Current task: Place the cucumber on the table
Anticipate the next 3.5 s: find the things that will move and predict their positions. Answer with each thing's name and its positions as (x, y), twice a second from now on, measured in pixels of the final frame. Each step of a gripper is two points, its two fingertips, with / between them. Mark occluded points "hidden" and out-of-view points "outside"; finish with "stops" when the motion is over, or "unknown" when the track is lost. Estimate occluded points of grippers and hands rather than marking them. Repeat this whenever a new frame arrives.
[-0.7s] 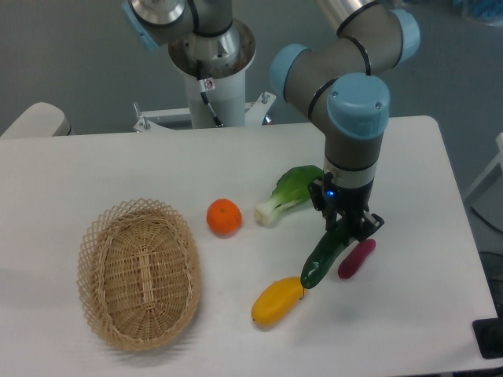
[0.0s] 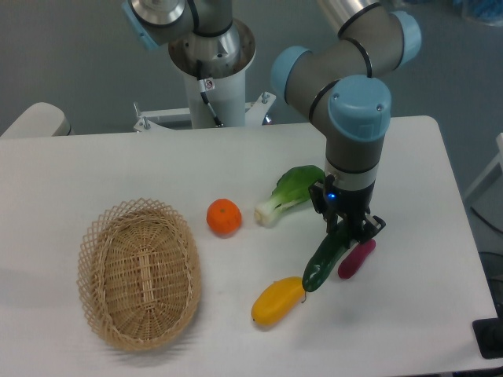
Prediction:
green cucumber: (327, 258) (330, 285) (339, 314) (358, 324) (364, 324) (365, 323) (366, 322) (369, 322)
gripper: (347, 243)/(334, 233) (338, 268)/(324, 259) (356, 295)/(341, 286) (380, 310)/(367, 299) (388, 318)/(378, 306) (386, 318)/(371, 300) (400, 321)/(368, 289) (404, 281)/(367, 248)

